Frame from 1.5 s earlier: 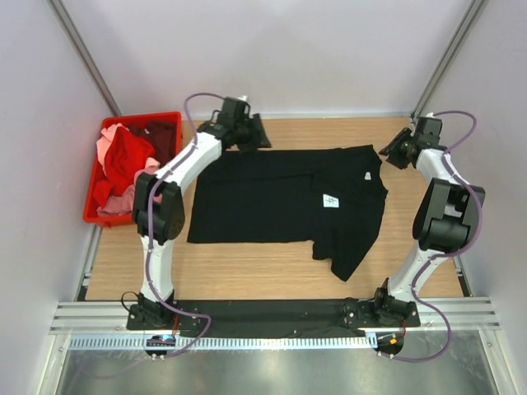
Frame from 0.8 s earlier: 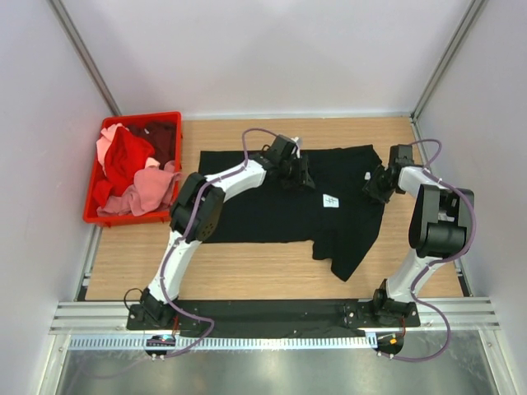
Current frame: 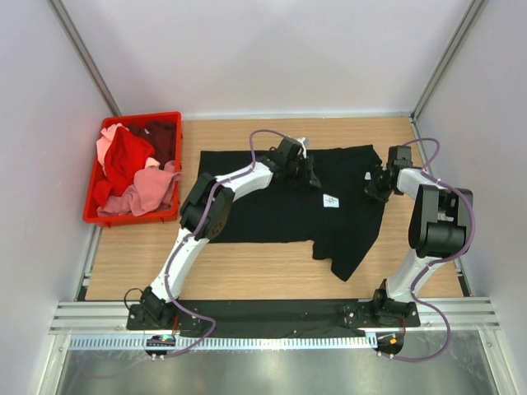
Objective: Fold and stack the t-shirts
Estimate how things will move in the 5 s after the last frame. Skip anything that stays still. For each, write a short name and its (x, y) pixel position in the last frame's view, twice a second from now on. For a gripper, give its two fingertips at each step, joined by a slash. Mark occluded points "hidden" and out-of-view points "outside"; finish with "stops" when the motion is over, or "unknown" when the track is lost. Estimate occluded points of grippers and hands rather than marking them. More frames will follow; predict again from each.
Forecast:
robot's left gripper: (313, 187)/(321, 186) (316, 188)/(316, 188) (315, 187)/(315, 187) (316, 186)/(316, 186) (316, 186)/(316, 186) (316, 186)/(316, 186) (316, 186)/(316, 186) (316, 186)/(316, 186) (314, 185)/(315, 185) (308, 191)/(308, 191) (307, 192)/(309, 192)
robot's right gripper: (363, 197)/(363, 197) (366, 191)/(366, 191) (367, 190)/(371, 193) (359, 198)/(364, 201) (358, 197)/(362, 199) (357, 197)/(360, 199) (356, 197)/(360, 200) (360, 198)/(360, 198) (367, 192)/(367, 192) (372, 206)/(372, 206) (369, 181)/(375, 186)

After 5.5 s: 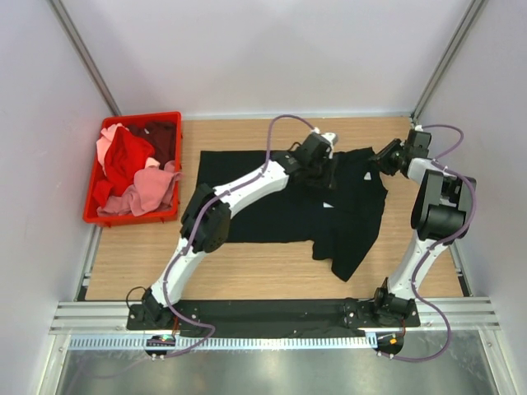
robot's left gripper: (329, 186)/(337, 187) (346, 204)/(355, 210) (321, 191)/(330, 195) (278, 164)/(287, 165) (254, 159)/(263, 158) (244, 166)/(252, 164) (242, 165)/(251, 163) (243, 165)/(251, 163) (273, 171)/(283, 169) (298, 192)/(307, 192) (303, 194)/(312, 194)
robot's right gripper: (369, 160)/(373, 164) (365, 164)/(368, 168) (366, 160)/(369, 164) (368, 152)/(372, 156) (366, 156)/(371, 160) (368, 158)/(368, 158) (374, 167)/(374, 167) (372, 173)/(375, 175) (382, 173)/(388, 179) (352, 202)/(358, 207) (351, 208)/(357, 212)

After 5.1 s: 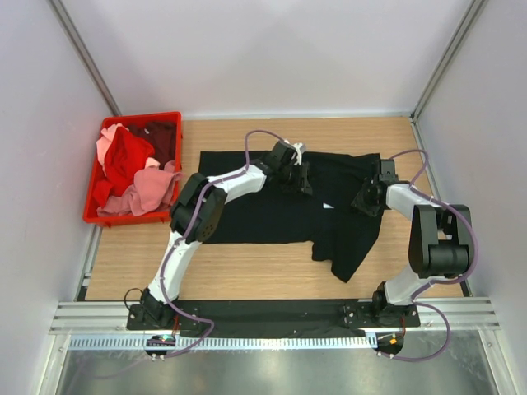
robot's left gripper: (303, 193)/(313, 193) (309, 191)/(311, 191) (312, 188)/(312, 188) (313, 188)/(313, 188) (314, 183)/(314, 183) (308, 191)/(308, 191) (305, 197)/(306, 197) (282, 177)/(291, 176) (233, 164)/(242, 161) (231, 158)/(240, 155) (228, 156)/(239, 154)
robot's right gripper: (352, 209)/(356, 211) (354, 209)/(354, 209) (353, 208)/(355, 209) (352, 206)/(353, 207) (356, 203)/(356, 203) (359, 205)/(359, 205) (357, 213)/(360, 215) (371, 173)/(378, 178) (369, 163)/(375, 169) (375, 153)/(378, 156) (378, 150)/(386, 156)

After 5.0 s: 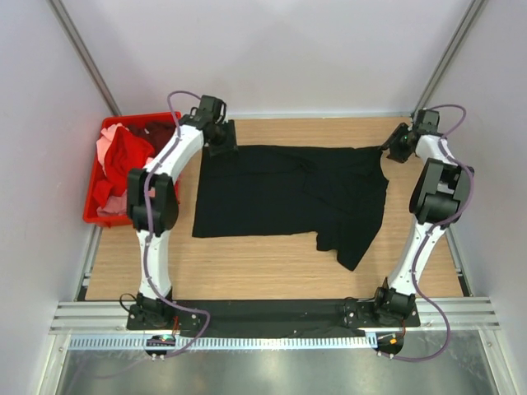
robot's left gripper: (228, 155)/(239, 153) (227, 200)/(240, 198) (214, 218)/(229, 212) (211, 214)/(225, 207) (211, 215)/(225, 209) (212, 213)/(225, 207) (202, 215)/(216, 209) (196, 235)/(208, 227) (196, 233)/(204, 223) (197, 235)/(200, 230) (198, 214)/(199, 214)
robot's right gripper: (379, 149)/(387, 157) (344, 209)/(354, 211) (351, 246)/(360, 253) (355, 261)/(362, 268) (354, 263)/(360, 271) (353, 261)/(358, 269) (358, 245)/(358, 245) (363, 230)/(363, 230) (358, 219)/(358, 219) (357, 216)/(357, 216) (368, 213)/(368, 213)

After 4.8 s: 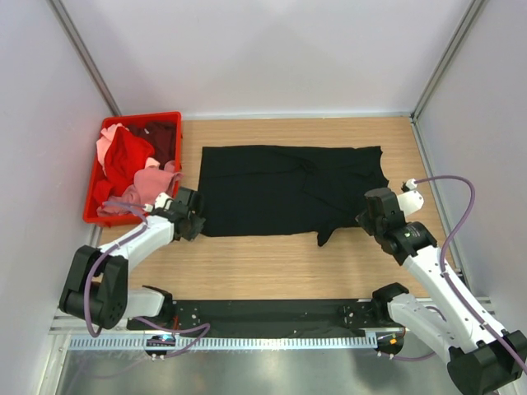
black t-shirt: (291, 191) (291, 184) (291, 180) (290, 179) (289, 177) stops
robot's left gripper: (198, 229)/(198, 229) (197, 206)/(197, 206) (199, 186)/(199, 186) (199, 184)/(199, 184) (197, 181)/(197, 181) (199, 174)/(199, 174) (198, 177)/(198, 177) (198, 177)/(199, 177) (198, 176)/(198, 176) (196, 174)/(202, 170) (227, 167)/(239, 162)
robot's right gripper: (363, 216)/(363, 216) (373, 202)/(373, 202) (375, 177)/(375, 177) (360, 161)/(360, 161) (368, 154)/(368, 154) (367, 153)/(367, 153) (368, 152)/(368, 152) (366, 146)/(366, 146) (359, 145)/(359, 145) (352, 139)/(361, 143) (377, 177)/(387, 185)

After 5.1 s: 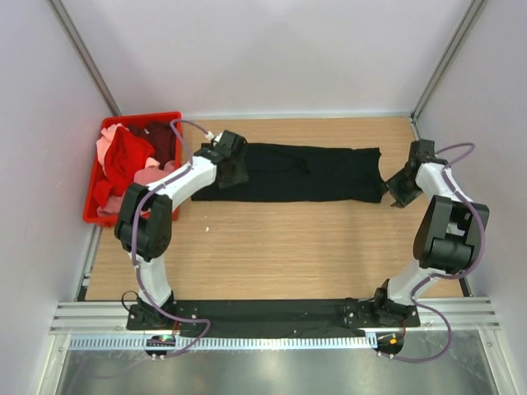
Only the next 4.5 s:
black t-shirt: (288, 174) (288, 174) (288, 174) (288, 173) (288, 172) (291, 174) (302, 178) stops
robot's left gripper: (231, 184)/(243, 180) (213, 207)/(226, 203) (194, 205)/(206, 199) (195, 200)/(204, 196) (198, 198)/(200, 197) (198, 198)/(198, 198) (198, 203)/(202, 202) (218, 189)/(227, 187) (216, 195)/(224, 192) (210, 194)/(219, 191)
robot's right gripper: (383, 195)/(392, 205) (389, 198)/(394, 208) (384, 193)/(386, 203) (381, 193)/(383, 201) (379, 195)/(380, 205) (383, 204)/(383, 204) (399, 212)/(399, 212) (412, 188)/(417, 196) (373, 188)/(376, 191) (385, 197)/(388, 200)

